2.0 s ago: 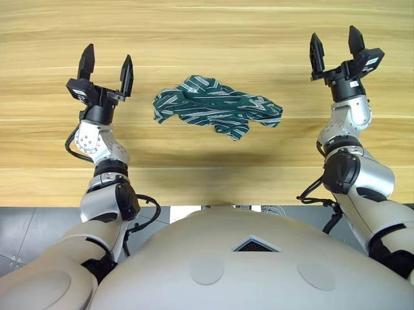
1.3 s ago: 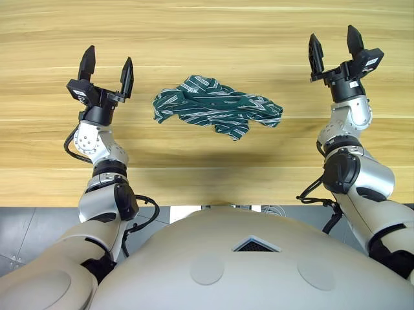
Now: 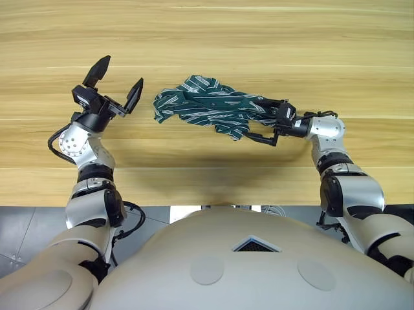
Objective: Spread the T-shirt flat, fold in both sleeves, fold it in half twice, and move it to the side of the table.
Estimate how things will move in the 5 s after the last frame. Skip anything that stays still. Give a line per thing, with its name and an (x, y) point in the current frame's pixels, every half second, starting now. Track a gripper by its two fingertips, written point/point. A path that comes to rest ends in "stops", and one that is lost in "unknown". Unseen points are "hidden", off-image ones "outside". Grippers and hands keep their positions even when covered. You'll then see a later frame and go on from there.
green striped T-shirt: (216, 105) (216, 105) (216, 105) (216, 105) (216, 105) (217, 105) (219, 59) (203, 16) (232, 4) (235, 19) (227, 78)
left gripper: (109, 56)/(142, 78) (116, 61)/(148, 83) (134, 70)/(159, 95) (152, 79)/(170, 106) (163, 91)/(174, 109) (164, 101)/(166, 105) (162, 0)/(165, 3) outside outside (165, 0)/(168, 3) (178, 103)/(180, 106)
right gripper: (244, 134)/(252, 102) (249, 116)/(257, 98) (252, 113)/(260, 100) (255, 111)/(263, 103) (257, 110)/(264, 104) (258, 109)/(266, 103) (274, 3)/(277, 0) outside outside outside (281, 140)/(282, 134)

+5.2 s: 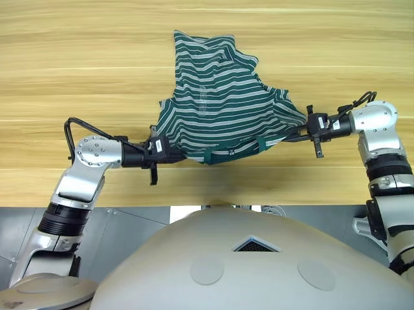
green striped T-shirt: (223, 106) (221, 119) (223, 128) (223, 128) (223, 129) (217, 133) (214, 136) (216, 139) (224, 137) stops
left gripper: (185, 154)/(186, 158) (176, 177)/(176, 180) (176, 165)/(175, 180) (188, 71)/(201, 94) (202, 119)/(209, 139) (194, 124)/(201, 143) (189, 129)/(197, 148) (190, 133)/(197, 153) (191, 135)/(198, 154) (195, 122)/(203, 142) (201, 73)/(213, 93)
right gripper: (281, 140)/(282, 134) (273, 169)/(274, 165) (276, 188)/(274, 171) (262, 67)/(271, 54) (250, 74)/(253, 65) (245, 72)/(250, 64) (242, 77)/(246, 70) (246, 88)/(248, 83) (270, 82)/(272, 76) (262, 65)/(268, 55) (252, 94)/(260, 78)

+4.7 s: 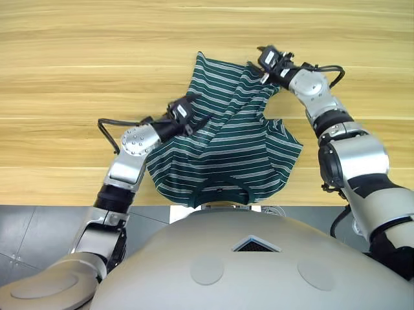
green striped T-shirt: (224, 138) (224, 137) (224, 137) (227, 128) (227, 128) (225, 129) (223, 129) (219, 129) stops
left gripper: (202, 94)/(212, 116) (201, 59)/(215, 77) (204, 77)/(215, 96) (187, 75)/(198, 91) (177, 73)/(187, 86) (184, 76)/(192, 86) (191, 78)/(196, 85) (184, 76)/(191, 84) (142, 35)/(161, 43) (118, 142)/(136, 142) (138, 160)/(150, 156)
right gripper: (248, 62)/(257, 48) (256, 115)/(262, 98) (248, 161)/(248, 145) (258, 147)/(259, 134) (260, 151)/(262, 137) (258, 154)/(260, 140) (257, 158)/(257, 144) (255, 158)/(256, 145) (249, 141)/(252, 128) (238, 142)/(239, 128) (238, 143)/(240, 131)

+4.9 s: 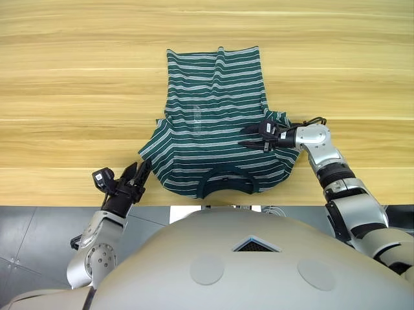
left gripper: (136, 162)/(150, 158) (142, 149)/(152, 145) (151, 145)/(158, 142) (161, 142)/(165, 140) (170, 142)/(176, 143) (179, 144)/(190, 150) (196, 108)/(208, 120) (207, 86)/(217, 99) stops
right gripper: (238, 143)/(240, 130) (237, 146)/(240, 134) (237, 146)/(240, 134) (237, 146)/(240, 134) (236, 147)/(239, 134) (235, 148)/(237, 135) (266, 145)/(271, 132) (292, 152)/(300, 141) (289, 150)/(298, 141) (282, 143)/(289, 137) (279, 141)/(282, 137)

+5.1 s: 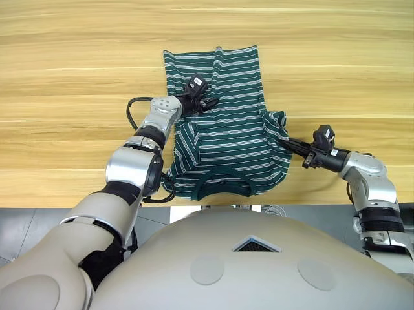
green striped T-shirt: (222, 127) (221, 127) (221, 127) (221, 127) (221, 128) (221, 128) (221, 128) (222, 129) (225, 133) (228, 137) (231, 137)
left gripper: (210, 88)/(219, 99) (215, 89)/(225, 101) (213, 69)/(225, 80) (191, 58)/(206, 71) (132, 130)/(146, 153) (156, 152)/(157, 175) (173, 152)/(172, 175) (180, 156)/(176, 175) (181, 163)/(178, 177) (181, 170)/(179, 179) (183, 168)/(182, 173)
right gripper: (278, 141)/(281, 138) (258, 154)/(261, 148) (262, 142)/(267, 133) (280, 127)/(286, 113) (285, 160)/(286, 139) (278, 173)/(272, 153) (266, 171)/(259, 151) (263, 173)/(257, 161) (267, 179)/(262, 169) (270, 186)/(267, 177) (273, 184)/(271, 177)

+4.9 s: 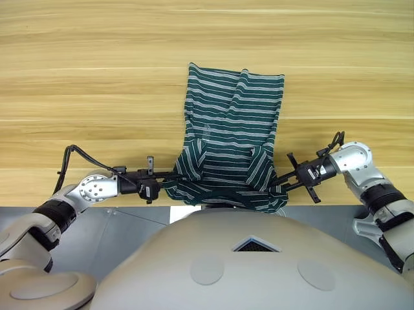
green striped T-shirt: (230, 140) (232, 125) (233, 109) (234, 97) (235, 96) (236, 95) (237, 94) (237, 101) (238, 112) (238, 116) (231, 114)
left gripper: (182, 175)/(180, 180) (186, 138)/(186, 143) (190, 100)/(191, 105) (190, 66)/(194, 70) (172, 46)/(188, 48) (154, 26)/(181, 25) (107, 29)/(145, 30) (87, 34)/(129, 38) (97, 29)/(140, 37) (103, 27)/(148, 37) (106, 28)/(152, 39)
right gripper: (273, 191)/(270, 183) (275, 159)/(275, 152) (278, 128)/(279, 122) (279, 97)/(285, 91) (280, 67)/(297, 58) (280, 37)/(309, 25) (231, 64)/(261, 46) (209, 105)/(228, 78) (228, 129)/(230, 94) (242, 132)/(249, 99) (237, 119)/(253, 94)

